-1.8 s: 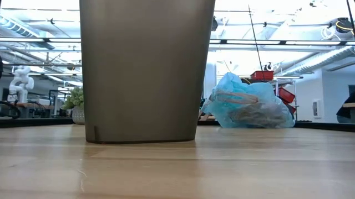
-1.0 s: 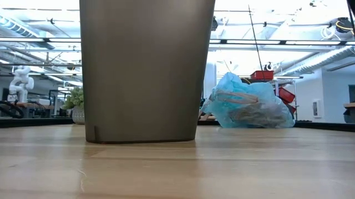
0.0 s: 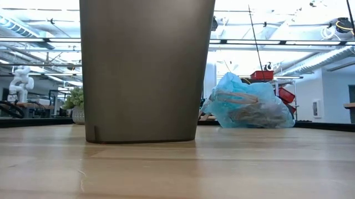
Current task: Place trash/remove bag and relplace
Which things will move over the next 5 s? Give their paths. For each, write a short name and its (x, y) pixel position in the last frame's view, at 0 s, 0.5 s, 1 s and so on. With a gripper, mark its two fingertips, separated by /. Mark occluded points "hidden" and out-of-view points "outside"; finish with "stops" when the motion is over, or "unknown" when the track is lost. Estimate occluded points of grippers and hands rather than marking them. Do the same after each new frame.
robot's right gripper: outside outside outside outside (151, 18)/(151, 18) outside outside outside outside outside outside

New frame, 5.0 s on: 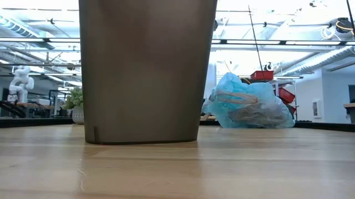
dark gray trash bin: (145, 69) (145, 69) (145, 69) (145, 69) (145, 69) (145, 69) (145, 69) (145, 69) (154, 64) (157, 64) (154, 68)
robot's left gripper: outside outside outside outside outside outside outside outside outside (132, 0)/(132, 0) (155, 2)/(155, 2)

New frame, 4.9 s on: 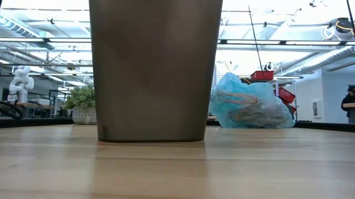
robot's left gripper: (151, 7)/(151, 7) outside outside outside outside outside outside outside outside outside outside

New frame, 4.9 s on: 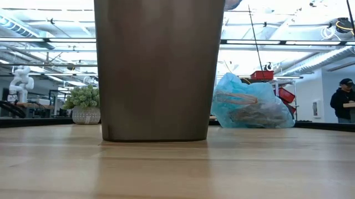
dark gray trash bin: (158, 68) (157, 68) (158, 67) (164, 67) stops
robot's left gripper: outside outside (68, 2)/(68, 2) (73, 6)/(73, 6) (75, 5)/(75, 5) (79, 7)/(79, 7) (86, 15)/(86, 15) (67, 4)/outside outside (47, 0)/outside outside
robot's right gripper: outside outside outside outside outside outside (250, 10)/(250, 10) outside outside outside outside

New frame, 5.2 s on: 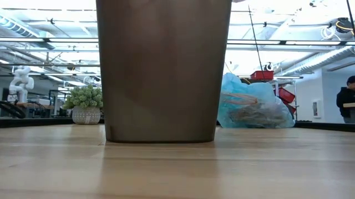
pink and blue bin liner: (166, 18) (166, 18) (166, 18) (166, 18) (166, 18) (165, 18) (162, 18) (154, 19) (152, 21) (155, 21) (156, 22)
robot's left gripper: outside outside outside outside outside outside outside outside outside (134, 11)/(134, 11) outside
robot's right gripper: outside outside outside outside outside outside outside outside outside (206, 26)/(206, 26) (199, 35)/(199, 35)

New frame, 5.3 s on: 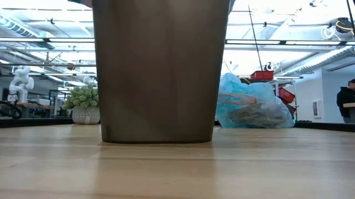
dark gray trash bin: (159, 69) (159, 69) (159, 69) (174, 69) (192, 70) (202, 71) (200, 72) (202, 72) (205, 73) stops
pink and blue bin liner: (156, 22) (157, 22) (159, 22) (169, 25) (183, 28) (191, 30) (193, 30) (196, 29) (199, 29) stops
robot's left gripper: outside outside (120, 9)/(121, 9) (116, 38)/(116, 38) (126, 46)/(126, 46) (124, 49)/(124, 49) (130, 48)/(130, 48) (137, 45)/(137, 45) (139, 44)/(139, 44) stops
robot's right gripper: (198, 36)/(198, 36) (197, 35)/(197, 35) (200, 35)/(200, 35) (200, 36)/(200, 36) (205, 41)/(205, 41) (215, 50)/(215, 50) (219, 50)/(219, 50) (223, 35)/(223, 35) (236, 15)/(241, 23) (265, 59)/(266, 59) outside

